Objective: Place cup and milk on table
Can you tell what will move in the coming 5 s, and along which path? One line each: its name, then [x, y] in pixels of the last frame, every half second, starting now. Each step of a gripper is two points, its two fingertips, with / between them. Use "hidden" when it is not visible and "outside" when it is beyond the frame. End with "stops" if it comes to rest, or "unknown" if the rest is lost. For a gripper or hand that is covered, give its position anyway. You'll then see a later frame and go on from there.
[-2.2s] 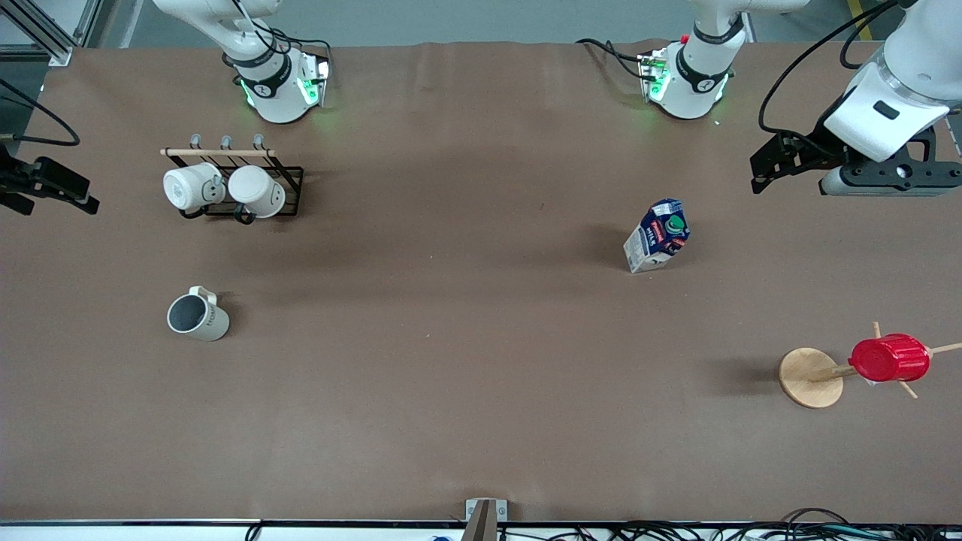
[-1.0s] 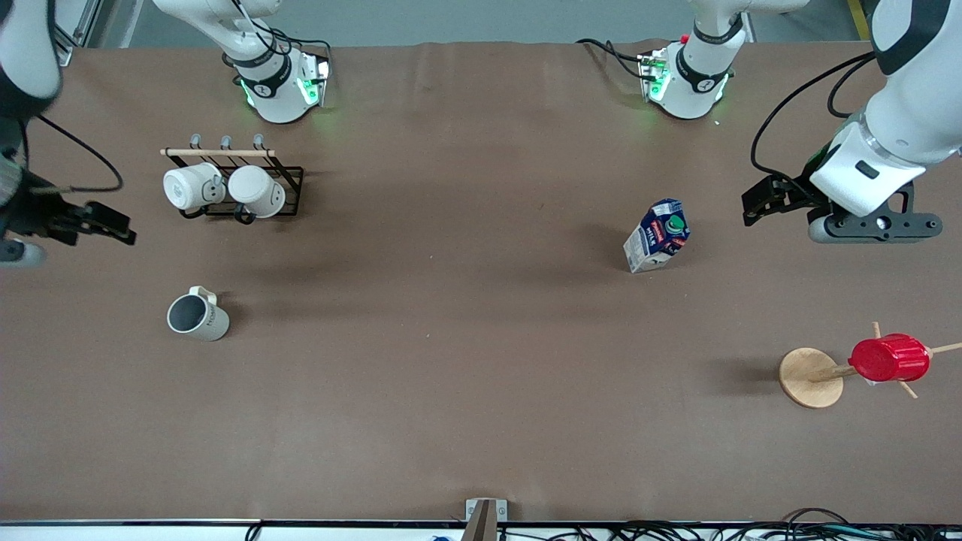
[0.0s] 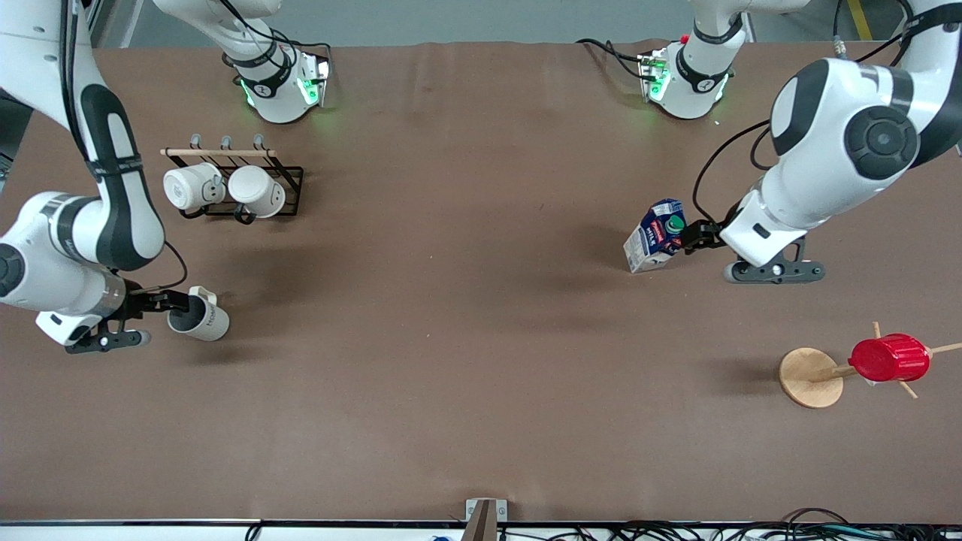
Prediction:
grey mug: [197, 314] [200, 314] [230, 312] [305, 308] [389, 290] [442, 273] [451, 270] stops
blue and white milk carton: [655, 236] [655, 236] [655, 236] [655, 236] [655, 236] [656, 235] [659, 239] [660, 251] [640, 283] [596, 285] hidden
robot's left gripper: [686, 251]/[738, 251] [672, 250]/[721, 251] [661, 242]/[708, 243] [653, 235]/[698, 235] [652, 228]/[696, 228] [654, 225]/[692, 225] [666, 229]/[679, 229] [671, 241]/[680, 241] [653, 277]/[661, 277] [606, 279]/[612, 279] [560, 259]/[561, 259]
robot's right gripper: [144, 313]/[186, 307] [167, 319]/[194, 315] [188, 322]/[189, 322] [266, 322]/[267, 322] [386, 285]/[388, 285] [427, 273]/[428, 273] [439, 265]/[441, 266] [418, 269]/[446, 277] [301, 277]/[346, 293] [133, 262]/[186, 273] [24, 213]/[85, 216]

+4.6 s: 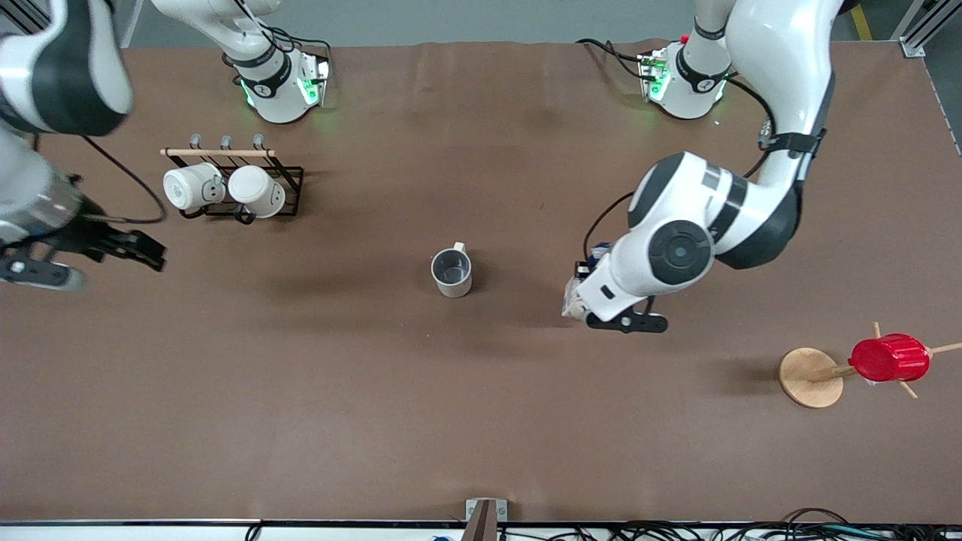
blue and white milk carton: [588, 284] hidden hidden hidden hidden hidden hidden [499, 266] stops
robot's left gripper: [598, 277]/[603, 277] [554, 257]/[555, 257] [516, 250]/[517, 250] [499, 253]/[501, 253] [499, 262]/[501, 262] [495, 260]/[503, 260] [483, 264]/[523, 266] [509, 287]/[557, 287] [580, 300]/[633, 296] [660, 268]/[714, 264] [718, 222]/[776, 218]
robot's right gripper: [107, 257]/[161, 266] [16, 205]/[78, 208] [17, 206]/[79, 208] [17, 206]/[79, 209] [15, 206]/[77, 209] [13, 205]/[75, 209] [13, 205]/[75, 209] [11, 205]/[73, 208] stops

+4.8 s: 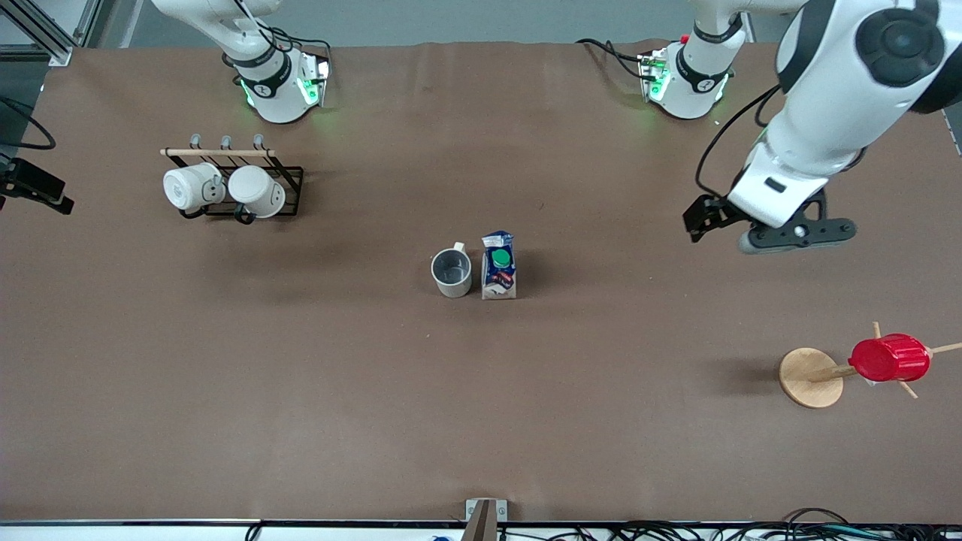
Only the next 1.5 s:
robot's left gripper: [693, 239]/[750, 234] [750, 204]/[810, 203] [751, 196]/[814, 199] [759, 200]/[822, 201]

